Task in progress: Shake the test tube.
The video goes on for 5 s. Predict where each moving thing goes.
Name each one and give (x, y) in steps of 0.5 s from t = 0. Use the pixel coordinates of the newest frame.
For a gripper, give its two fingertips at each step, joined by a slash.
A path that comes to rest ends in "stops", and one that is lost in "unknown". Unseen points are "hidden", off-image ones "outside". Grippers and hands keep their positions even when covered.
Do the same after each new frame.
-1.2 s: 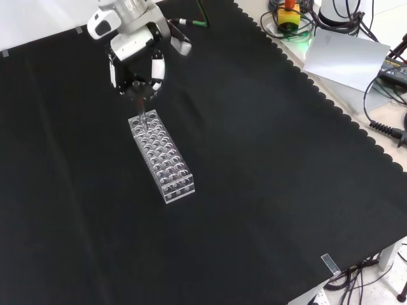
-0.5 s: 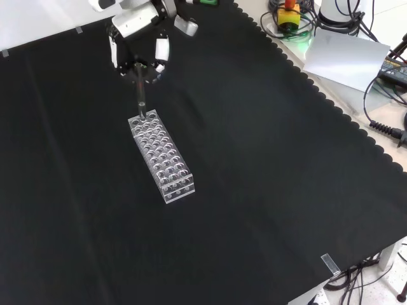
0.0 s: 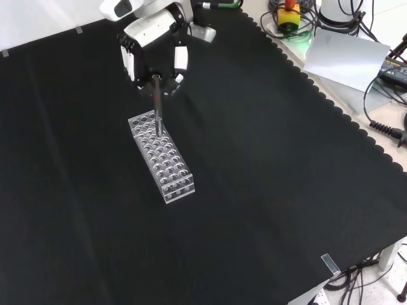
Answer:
clear glass test tube: (158, 106) (145, 76) (135, 44) (132, 33) (146, 72) (158, 93) (151, 78) (136, 42) (134, 39) (149, 69) (161, 95)
robot gripper: (151, 90)/(163, 88) (139, 61)/(151, 60) (129, 30)/(141, 29) (126, 20)/(137, 19) (140, 57)/(151, 56) (152, 77)/(163, 76) (145, 63)/(156, 62) (130, 29)/(141, 29) (129, 27)/(140, 26) (143, 55)/(154, 54) (155, 79)/(166, 78)

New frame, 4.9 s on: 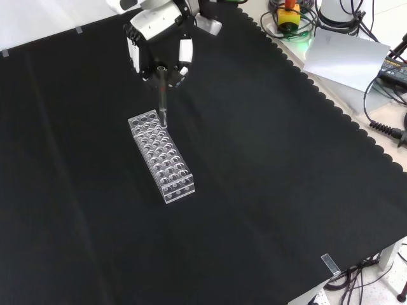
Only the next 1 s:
clear glass test tube: (163, 97) (152, 80) (134, 49)
robot gripper: (156, 81)/(168, 80) (146, 65)/(158, 64) (128, 35)/(140, 35)

